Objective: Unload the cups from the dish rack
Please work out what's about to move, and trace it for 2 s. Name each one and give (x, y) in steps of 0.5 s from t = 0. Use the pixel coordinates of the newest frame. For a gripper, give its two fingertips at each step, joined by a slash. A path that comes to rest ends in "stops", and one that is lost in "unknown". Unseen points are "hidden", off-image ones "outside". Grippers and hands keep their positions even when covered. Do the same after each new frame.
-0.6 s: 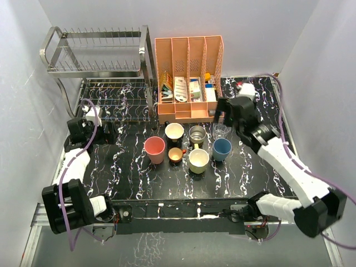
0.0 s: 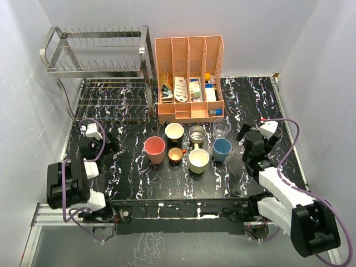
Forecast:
robot's left gripper: (101, 143)/(118, 140) (101, 137)/(117, 133) (105, 138)/(122, 136) stops
robot's right gripper: (246, 131)/(265, 139) (247, 134)/(265, 142) (240, 129)/(259, 135) (233, 129)/(252, 130) (233, 128)/(252, 129)

